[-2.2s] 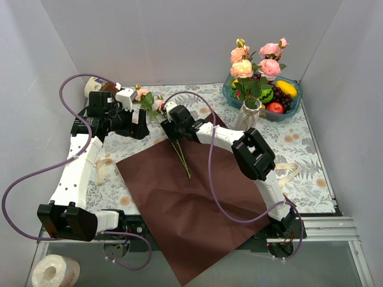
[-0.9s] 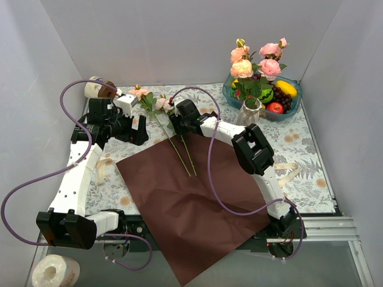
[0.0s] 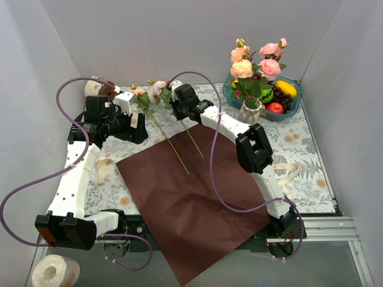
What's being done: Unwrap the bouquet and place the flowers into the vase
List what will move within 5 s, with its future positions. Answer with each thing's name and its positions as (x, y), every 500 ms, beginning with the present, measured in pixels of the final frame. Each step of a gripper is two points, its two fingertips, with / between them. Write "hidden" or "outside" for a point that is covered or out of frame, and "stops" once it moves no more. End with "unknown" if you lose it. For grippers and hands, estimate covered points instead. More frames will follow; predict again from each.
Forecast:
pale pink rose stem: (173, 111) (224, 48) (264, 37) (276, 41) (277, 46) (272, 58) (262, 71) (259, 78) (260, 82) (262, 85) (262, 85)
robot's left gripper: (128, 128)/(148, 135) (127, 125)/(147, 132) (127, 125)/(147, 132) (127, 124)/(147, 131) (127, 124)/(147, 132) (127, 124)/(147, 132) (127, 124)/(147, 132) (127, 124)/(147, 133) (123, 120)/(144, 125) (105, 118)/(127, 117) (110, 125)/(131, 124)
robot's right gripper: (177, 113)/(177, 113) (209, 40)/(209, 40) (273, 30)/(273, 30) (277, 43)/(277, 43) (276, 49)/(276, 49) (271, 63)/(271, 63) (259, 64)/(275, 63) (268, 64)/(290, 63) (193, 59)/(215, 45) (163, 122)/(175, 111) (155, 132)/(165, 122)

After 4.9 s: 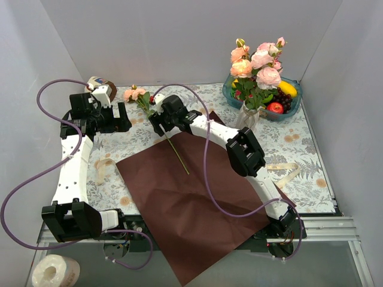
peach rose stem: (157, 123) (157, 123) (157, 123) (156, 123) (152, 124) (158, 77) (230, 36) (252, 40) (264, 43) (254, 48) (249, 52)
robot's left gripper: (110, 125)/(131, 124) (113, 127)/(133, 126) (113, 130)/(134, 130) (112, 142)/(133, 141) (112, 142)/(132, 141) (111, 139)/(132, 139) (111, 138)/(132, 139) (114, 135)/(134, 136) stops
robot's right gripper: (155, 131)/(165, 121) (157, 135)/(164, 129) (159, 135)/(163, 132) (160, 135)/(162, 133) (162, 133)/(162, 133) (157, 82)/(157, 82) (237, 39)/(237, 39) (260, 45)/(260, 45) (264, 49)/(264, 49) (255, 51)/(255, 51) (251, 72)/(251, 72)

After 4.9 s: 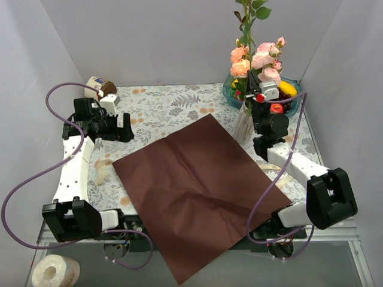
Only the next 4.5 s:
peach rose stem: (250, 51) (248, 61) (245, 71) (240, 82) (239, 81) (245, 75) (253, 78) (248, 85) (236, 81) (236, 81)
robot's right gripper: (251, 69)/(251, 69) (249, 78)/(262, 76) (251, 82)/(272, 78) (256, 106)/(277, 103) (249, 108)/(249, 108) (234, 102)/(234, 102) (251, 88)/(251, 88) (239, 119)/(255, 114) (245, 132)/(267, 124) (250, 141)/(273, 138)

